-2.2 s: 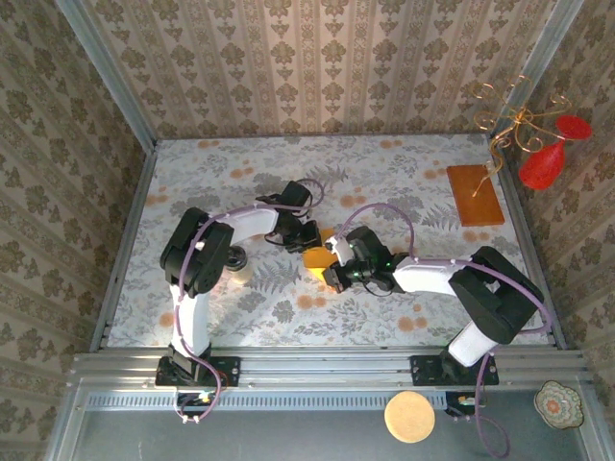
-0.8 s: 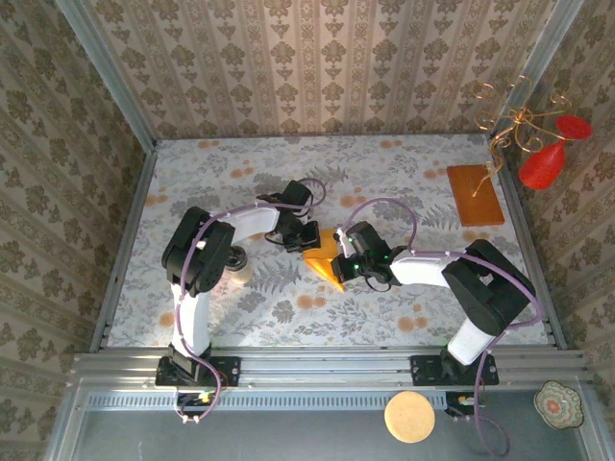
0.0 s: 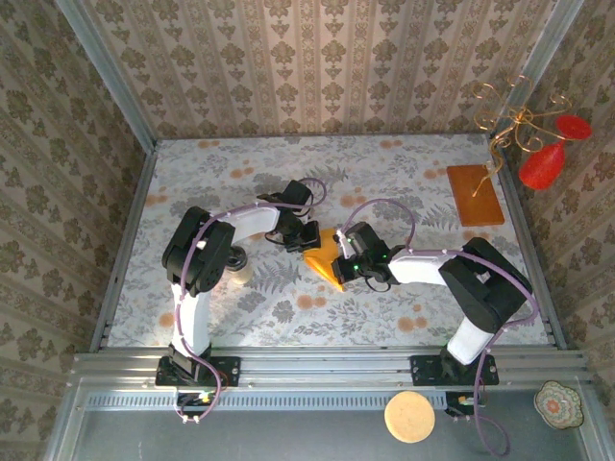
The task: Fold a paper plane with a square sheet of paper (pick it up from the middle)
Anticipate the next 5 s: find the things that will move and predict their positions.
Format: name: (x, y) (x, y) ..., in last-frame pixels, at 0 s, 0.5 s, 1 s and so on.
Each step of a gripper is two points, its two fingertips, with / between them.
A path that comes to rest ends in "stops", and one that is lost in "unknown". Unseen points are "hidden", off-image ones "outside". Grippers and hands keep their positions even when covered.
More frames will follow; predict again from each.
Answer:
robot's left gripper: (316, 249)/(318, 248) (314, 248)/(317, 247) (314, 248)/(316, 247) (314, 248)/(316, 247) (306, 238)/(309, 237) (314, 259)/(317, 257) (323, 259)/(325, 258) (320, 265)/(321, 264) (317, 268)/(319, 267) stops
robot's right gripper: (336, 266)/(337, 266) (336, 266)/(336, 266) (335, 265)/(336, 265) (334, 265)/(335, 264) (334, 265)/(335, 264) (335, 265)/(335, 264) (335, 265)/(335, 264) (335, 265)/(335, 264) (335, 265)/(335, 264) (335, 265)/(336, 264) (339, 248)/(349, 247)

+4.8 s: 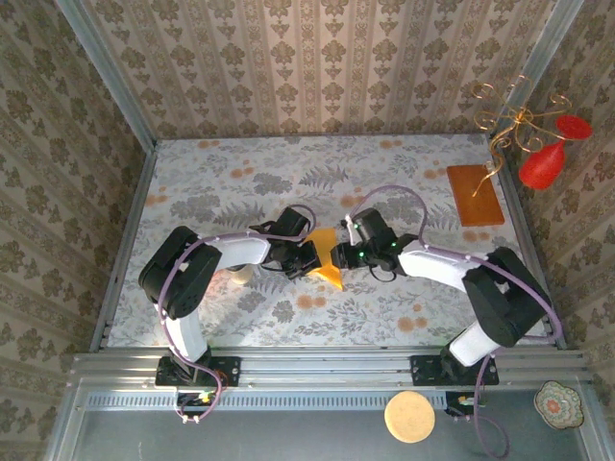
robot's left gripper: (317, 269)/(318, 268) (317, 269)/(318, 268) (317, 269)/(318, 268) (317, 268)/(318, 268) (316, 268)/(317, 268) (316, 268)/(317, 267) (316, 267)/(317, 267) (319, 261)/(321, 261) (330, 269)/(332, 268) (327, 272)/(329, 272) (310, 258)/(311, 257)
robot's right gripper: (335, 255)/(346, 253) (339, 263)/(340, 263) (328, 273)/(328, 273) (328, 276)/(329, 276) (331, 279)/(332, 279) (347, 290)/(348, 290) (336, 276)/(337, 276) stops

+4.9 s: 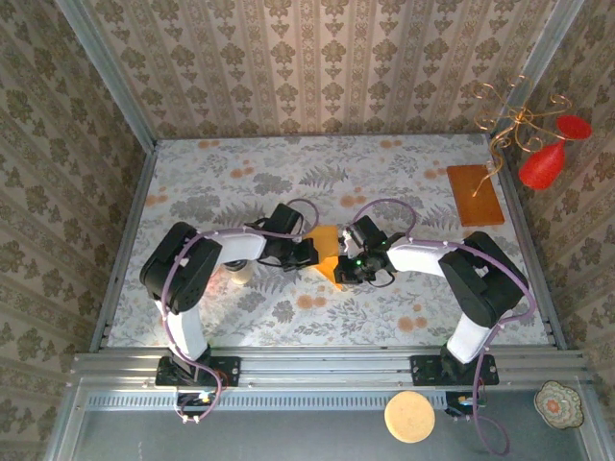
orange paper sheet: (324, 253) (323, 252) (322, 252) (321, 251) (321, 250) (320, 249) (320, 248) (319, 246) (318, 243) stops
robot's left gripper: (316, 263)/(317, 262) (300, 248)/(301, 248) (301, 248)/(310, 244) (306, 258)/(317, 250) (306, 260)/(317, 252) (316, 252)/(324, 244) (314, 253)/(320, 247) (311, 252)/(312, 252) (314, 242)/(315, 241) stops
robot's right gripper: (340, 279)/(340, 279) (338, 277)/(339, 278) (331, 260)/(337, 261) (333, 266)/(339, 267) (333, 265)/(339, 266) (333, 263)/(338, 265) (333, 264)/(338, 264) (333, 263)/(338, 264) (343, 254)/(356, 252) (327, 267)/(339, 261) (326, 261)/(336, 256)

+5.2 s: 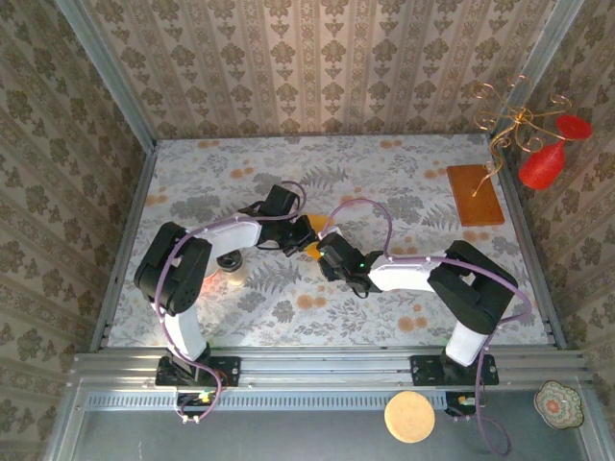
robot's left gripper: (316, 242)/(316, 242) (315, 243)/(316, 242) (315, 242)/(316, 242) (316, 241)/(317, 240) (292, 230)/(300, 224) (294, 238)/(302, 231) (306, 247)/(315, 241) (311, 252)/(323, 245) stops

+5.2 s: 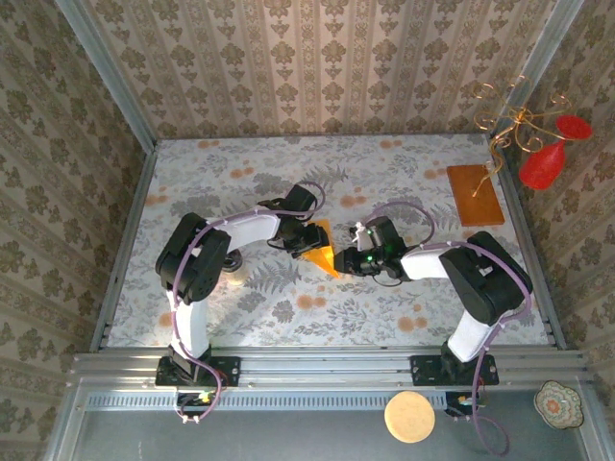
robot's left gripper: (308, 252)/(323, 247) (308, 252)/(322, 247) (308, 253)/(322, 247) (308, 253)/(322, 247) (308, 253)/(321, 248) (308, 253)/(321, 248) (308, 253)/(321, 248) (308, 252)/(321, 248) (308, 252)/(321, 248) (308, 253)/(320, 248) (296, 252)/(307, 247)

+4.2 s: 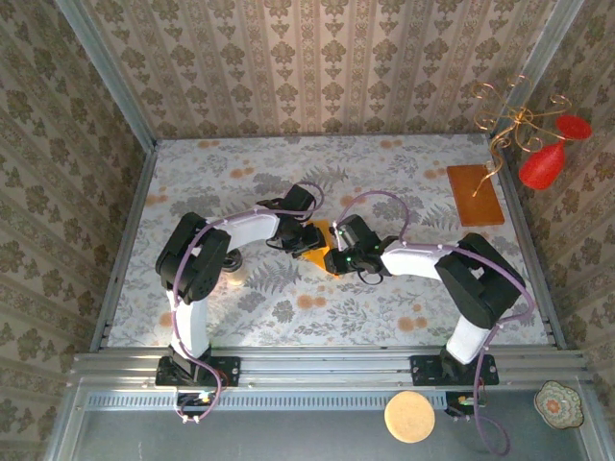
orange paper sheet: (319, 247) (319, 249) (318, 251) (319, 254) (320, 256) (321, 257) stops
robot's left gripper: (308, 252)/(320, 248) (308, 253)/(319, 248) (299, 244)/(308, 239) (318, 244)/(323, 242) (324, 249)/(327, 247) (326, 250)/(328, 249) (326, 250)/(328, 249) (326, 250)/(328, 249) stops
robot's right gripper: (329, 261)/(335, 260) (330, 260)/(331, 259) (331, 263)/(332, 263) (330, 270)/(331, 270) (332, 269)/(332, 270) (332, 269)/(333, 269) (335, 272)/(339, 273) (338, 277)/(340, 278) stops

